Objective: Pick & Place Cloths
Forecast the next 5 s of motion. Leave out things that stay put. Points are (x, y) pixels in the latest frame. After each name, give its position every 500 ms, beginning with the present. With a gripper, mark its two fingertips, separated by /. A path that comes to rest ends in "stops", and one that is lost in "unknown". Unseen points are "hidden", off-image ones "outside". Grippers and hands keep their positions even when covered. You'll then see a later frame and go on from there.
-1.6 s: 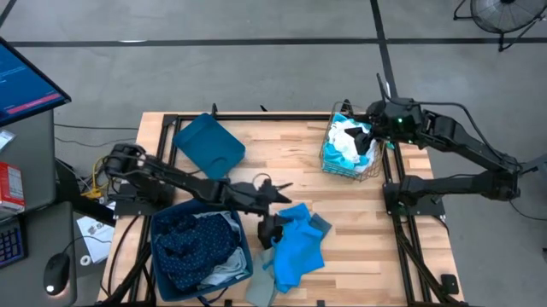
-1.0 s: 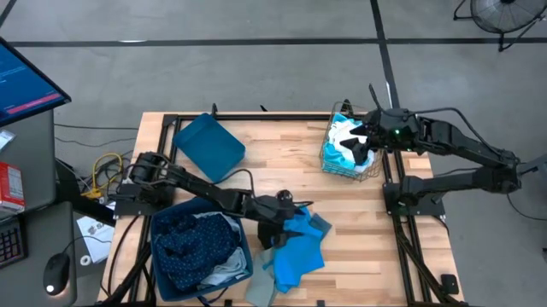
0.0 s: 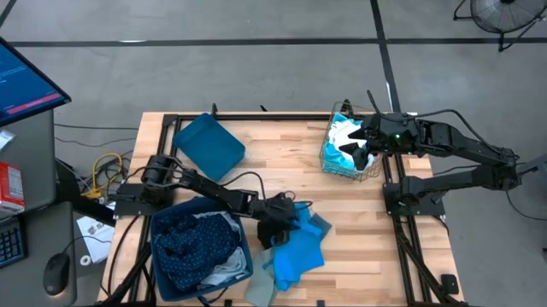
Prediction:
bright blue cloth: (297, 246) (297, 246) (297, 246) (297, 246) (298, 237) (299, 200) (293, 179) (281, 179) (278, 177) (278, 175) (301, 157)
robot's left gripper: (299, 221)/(299, 228) (303, 195)/(303, 196) (306, 210)/(306, 220) (305, 217)/(303, 235) (301, 225)/(301, 230) (306, 204)/(306, 204) (289, 156)/(289, 156) (286, 152)/(286, 152) (287, 156)/(287, 156) (288, 164)/(288, 164) (283, 157)/(283, 159)
robot's right gripper: (339, 148)/(347, 137) (339, 149)/(346, 138) (338, 156)/(345, 143) (338, 156)/(345, 143) (338, 155)/(345, 144) (337, 160)/(343, 147) (329, 166)/(330, 148) (296, 183)/(297, 159) (274, 189)/(275, 165) (266, 167)/(269, 151) (294, 143)/(294, 142)

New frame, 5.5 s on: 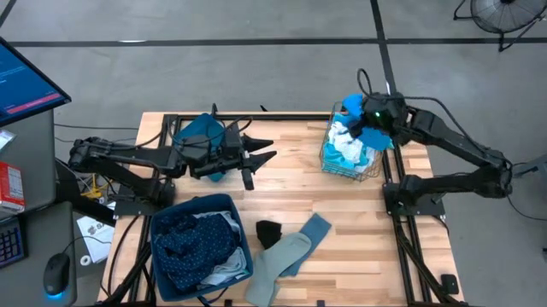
bright blue cloth: (365, 122) (359, 138) (357, 145) stops
robot's left gripper: (273, 142)/(276, 151) (274, 145)/(276, 152) (273, 144)/(276, 152) (273, 147)/(276, 155) (273, 152)/(276, 160) (276, 157)/(279, 165) (278, 163)/(280, 171) (283, 193)/(283, 204) (283, 213)/(281, 229) (276, 221)/(274, 236) (267, 224)/(266, 233)
robot's right gripper: (361, 108)/(361, 108) (353, 131)/(353, 131) (348, 145)/(350, 144) (348, 138)/(359, 129) (353, 129)/(363, 122) (350, 154)/(351, 153) (346, 148)/(347, 147) (348, 134)/(354, 128) stops

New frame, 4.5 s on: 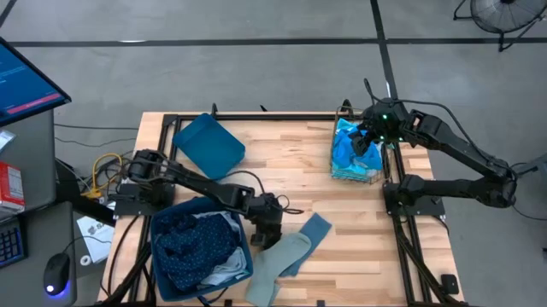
black sock: (269, 235) (269, 230) (267, 216) (262, 165) (219, 130) (208, 149) (209, 159) (215, 159) stops
slate blue sock: (298, 252) (299, 247) (300, 242) (302, 235) (303, 234) (303, 234) (303, 234) (303, 234) (301, 234) (301, 222) (298, 191)
grey-green sock: (273, 267) (273, 263) (274, 257) (274, 244) (275, 241) (275, 241) (275, 241) (275, 241) (275, 241) (279, 235) (278, 229)
robot's left gripper: (276, 221)/(274, 236) (267, 224)/(266, 233) (272, 214)/(272, 214) (262, 155)/(262, 155) (216, 115)/(216, 115) (203, 123)/(203, 123) (204, 148)/(204, 148) (206, 152)/(212, 159) (205, 150)/(214, 161) (213, 144)/(220, 153) (221, 132)/(227, 141)
robot's right gripper: (348, 135)/(356, 128) (348, 135)/(356, 128) (348, 135)/(355, 128) (349, 135)/(355, 128) (348, 133)/(354, 127) (345, 137)/(351, 131) (319, 188)/(321, 179) (323, 230)/(320, 213) (322, 230)/(321, 217) (320, 206)/(320, 205) (305, 171)/(305, 171)

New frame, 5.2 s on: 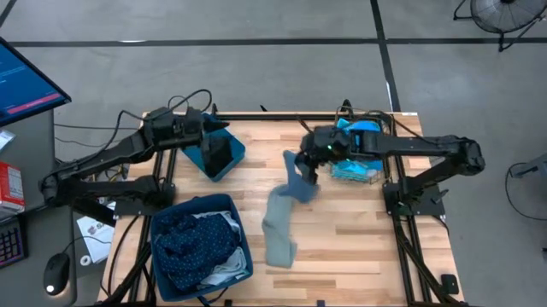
slate blue sock: (297, 178) (274, 169) (254, 161) (247, 153) (232, 135) (208, 129) (208, 141) (209, 147) (214, 150) (219, 147) (219, 146)
grey-green sock: (278, 227) (278, 227) (279, 227) (279, 227) (279, 227) (279, 227) (279, 227) (279, 227) (279, 227) (278, 225) (277, 213)
robot's left gripper: (230, 126)/(234, 137) (248, 134)/(251, 147) (255, 144)/(257, 156) (256, 146)/(256, 146) (224, 118)/(224, 118) (208, 119)/(208, 119) (210, 127)/(210, 127) (205, 141)/(206, 142) (208, 148)/(216, 154) (201, 142)/(214, 149) (205, 140)/(218, 146)
robot's right gripper: (295, 158)/(295, 158) (265, 138)/(265, 138) (253, 140)/(253, 140) (253, 140)/(254, 139) (277, 124)/(278, 119) (286, 153)/(286, 149) (284, 177)/(284, 173) (278, 192)/(277, 188) (277, 202)/(274, 186) (280, 209)/(278, 193) (280, 188)/(280, 187)

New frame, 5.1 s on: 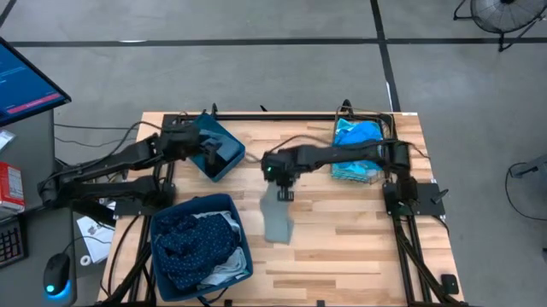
grey-green sock: (277, 211) (274, 167) (275, 155) (276, 153) (274, 155) (271, 162) (236, 134) (213, 131) (208, 143) stops
robot's left gripper: (209, 137)/(221, 143) (230, 130)/(234, 141) (250, 136)/(254, 150) (265, 146)/(267, 160) (277, 143)/(278, 157) (278, 150)/(278, 151) (253, 122)/(253, 122) (214, 115)/(214, 115) (215, 132)/(215, 132) (213, 139)/(215, 141) (206, 135)/(217, 144)
robot's right gripper: (279, 181)/(279, 181) (282, 138)/(282, 138) (282, 134)/(282, 134) (276, 134)/(276, 134) (270, 138)/(270, 138) (267, 142)/(267, 142) (274, 132)/(276, 126) (288, 126)/(290, 119) (291, 136)/(293, 128) (295, 149)/(296, 141) (309, 149)/(309, 140)

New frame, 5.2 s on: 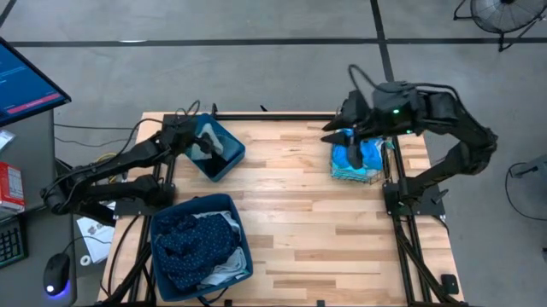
robot's left gripper: (193, 125)/(208, 132) (189, 133)/(202, 140) (192, 116)/(206, 125) (198, 141)/(211, 149) (196, 143)/(210, 151) (203, 129)/(213, 137) (158, 98)/(160, 99) (162, 107)/(162, 107) (201, 130)/(201, 130) (209, 155)/(209, 155) (193, 169)/(193, 169)
robot's right gripper: (320, 140)/(321, 132) (333, 135)/(334, 126) (354, 126)/(355, 116) (359, 125)/(359, 115) (357, 128)/(357, 119) (374, 118)/(373, 107) (428, 128)/(427, 118) (441, 139)/(438, 130) (412, 149)/(410, 140) (381, 161)/(378, 151) (365, 178)/(361, 168)

